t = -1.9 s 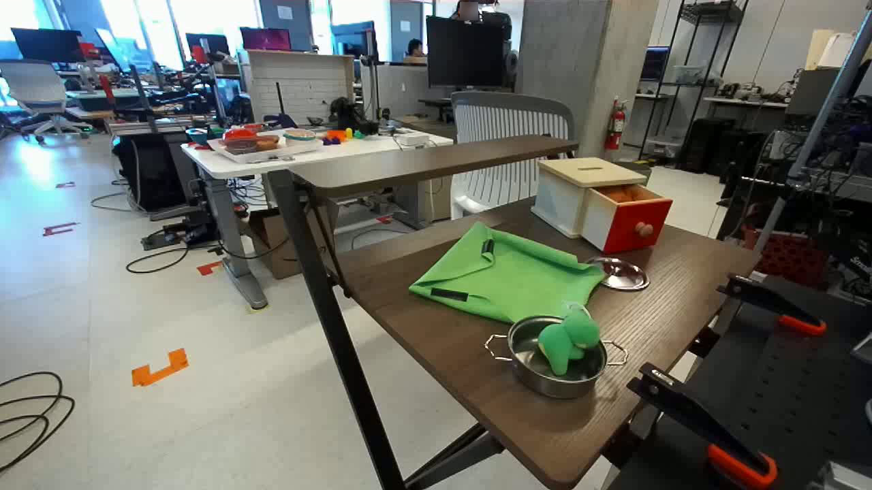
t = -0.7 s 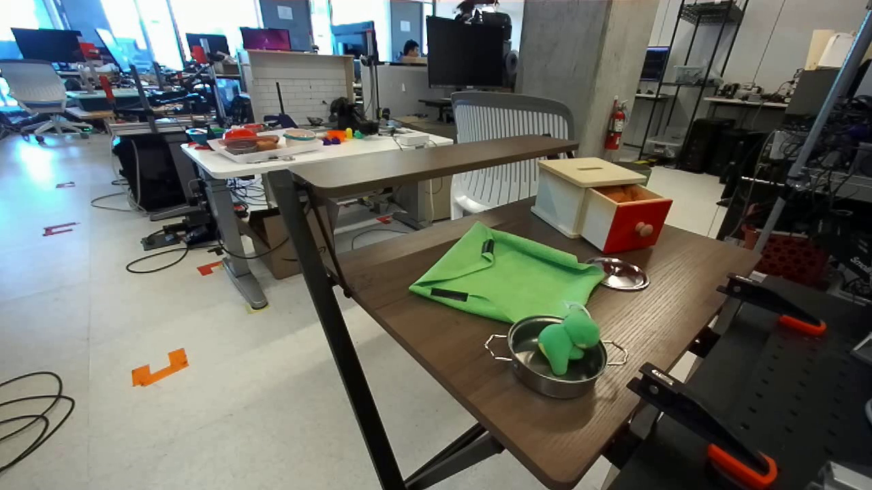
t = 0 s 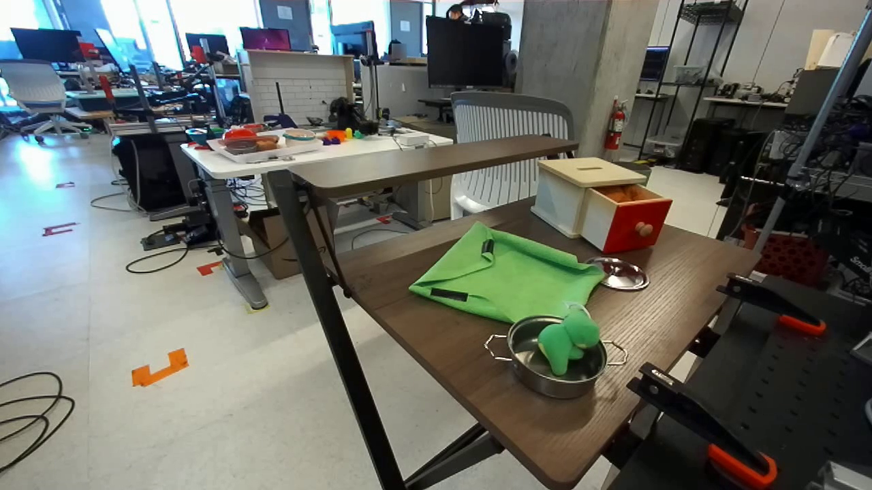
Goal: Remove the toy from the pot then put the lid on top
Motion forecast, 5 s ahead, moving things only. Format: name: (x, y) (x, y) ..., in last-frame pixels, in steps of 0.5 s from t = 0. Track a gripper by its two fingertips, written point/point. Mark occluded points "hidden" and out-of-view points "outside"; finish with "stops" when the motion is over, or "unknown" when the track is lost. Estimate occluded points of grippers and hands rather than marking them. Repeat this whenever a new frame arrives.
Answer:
green plush toy: (568, 339) (568, 339) (568, 339) (568, 339) (568, 339) (564, 343) (561, 347) (559, 348) (557, 347) (555, 347) (535, 299)
gripper: outside (758, 20)/(761, 15) (717, 158)/(742, 179) (659, 253)/(670, 294) (617, 302)/(622, 353) (582, 318)/(582, 361) (558, 325)/(557, 337) (560, 328)/(559, 340) (567, 326)/(566, 361) (565, 345)/(565, 354) (554, 322)/(554, 328)

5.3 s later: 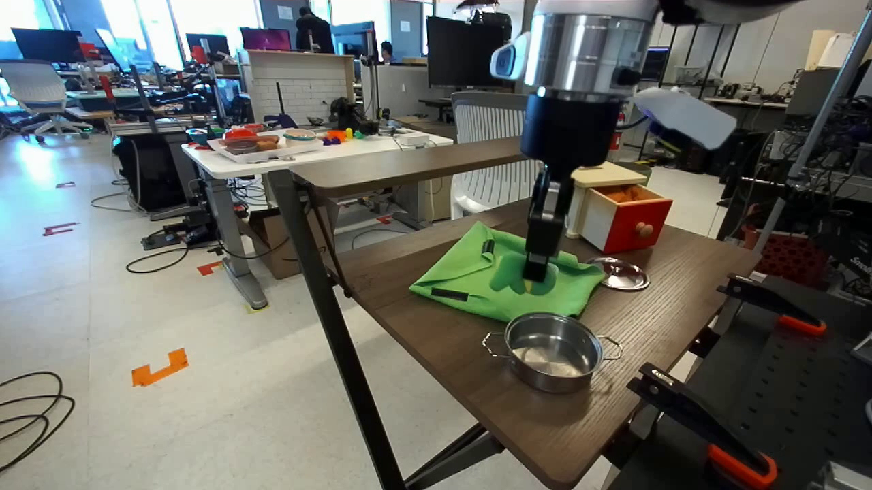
green plush toy: (525, 274) (492, 233) (485, 263) (484, 280) stops
gripper: (534, 273)/(533, 277) (498, 224)/(496, 227) (495, 259)/(489, 269) (499, 221)/(483, 242) (561, 200)/(552, 223) (641, 234)/(641, 257) (664, 255)/(658, 279) (654, 262)/(635, 283) (637, 260)/(615, 277) (633, 261)/(616, 274) (622, 271)/(616, 274)

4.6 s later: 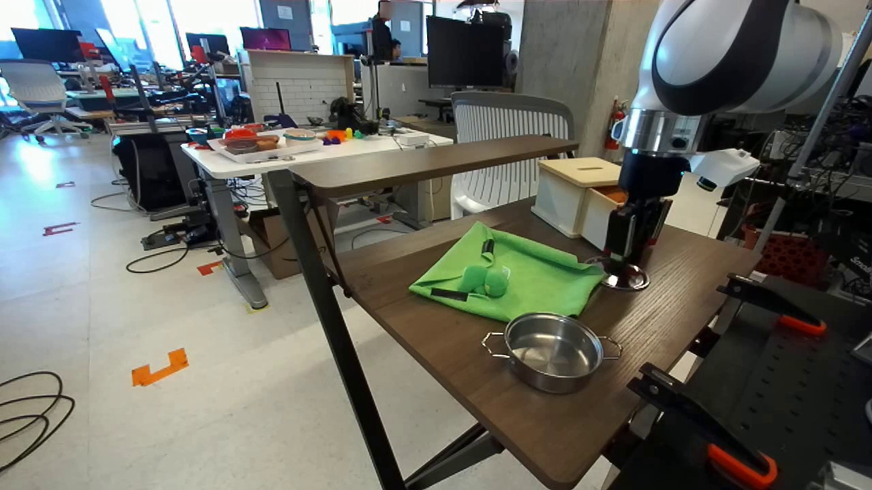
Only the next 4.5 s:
round steel lid: (617, 274) (621, 273) (624, 272) (628, 263) (614, 240) (578, 272) (563, 305) (554, 337) (545, 341) (542, 338)
gripper: (632, 264)/(617, 275) (620, 270)/(615, 274) (616, 269)/(611, 273) (637, 259)/(633, 264) (623, 232)/(620, 237) (582, 263)/(582, 270) (566, 308)/(569, 318) (560, 329)/(564, 341) (551, 331)/(554, 342) (546, 317)/(554, 344)

